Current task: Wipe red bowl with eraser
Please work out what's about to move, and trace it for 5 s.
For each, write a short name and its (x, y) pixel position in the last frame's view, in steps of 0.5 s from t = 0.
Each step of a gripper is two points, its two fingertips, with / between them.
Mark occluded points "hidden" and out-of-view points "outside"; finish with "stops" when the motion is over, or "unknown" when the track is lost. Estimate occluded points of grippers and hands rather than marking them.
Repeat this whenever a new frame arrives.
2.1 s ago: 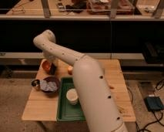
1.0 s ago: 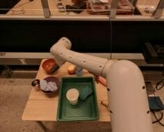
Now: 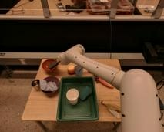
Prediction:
black eraser: (54, 65) (52, 63) (52, 63) (51, 63) (51, 61) (53, 61) (54, 61) (52, 61) (49, 59) (44, 61) (43, 65)
robot's right gripper: (59, 61)/(58, 61) (58, 60)/(57, 59) (57, 60)/(57, 59) (56, 60)/(56, 59) (56, 58)/(56, 57) (58, 58)/(58, 57) (59, 59)/(58, 58) (58, 58)/(57, 57) (55, 57)/(55, 56) (48, 58)/(48, 57) (49, 62)/(49, 61)

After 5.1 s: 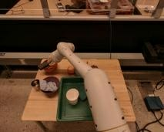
black eraser: (44, 65) (45, 68) (49, 68) (51, 66) (50, 63) (49, 61) (48, 60) (45, 61) (43, 64) (44, 68) (48, 70)
robot's right gripper: (49, 63)/(49, 62) (50, 65)/(50, 64) (55, 64)/(54, 64) (57, 64)/(56, 63) (56, 61)/(55, 60) (54, 59)/(54, 58) (53, 57)/(53, 57) (50, 59)/(49, 58) (48, 61)/(47, 60) (47, 66)/(47, 65) (54, 66)/(53, 66)

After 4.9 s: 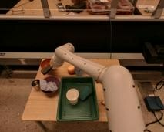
black eraser: (46, 70) (54, 68) (54, 64) (54, 60) (52, 59) (50, 57) (49, 57) (45, 60) (42, 62) (41, 65) (44, 68)
robot's right gripper: (52, 66)/(51, 66) (59, 65)/(59, 64) (59, 61)/(59, 61) (59, 57)/(59, 57) (58, 56)/(58, 55) (56, 55)/(55, 54) (56, 55)/(55, 54) (50, 57)/(50, 56) (46, 59)/(46, 59) (46, 63)/(46, 62) (49, 66)/(48, 65)

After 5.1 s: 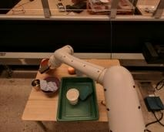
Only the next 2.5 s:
black eraser: (44, 69) (47, 66) (49, 63) (50, 60) (47, 59) (44, 59)
robot's right gripper: (50, 66)/(50, 65) (54, 65)/(54, 64) (56, 60)/(56, 59) (56, 59)/(55, 58) (53, 57)/(53, 56) (48, 57)/(47, 56)

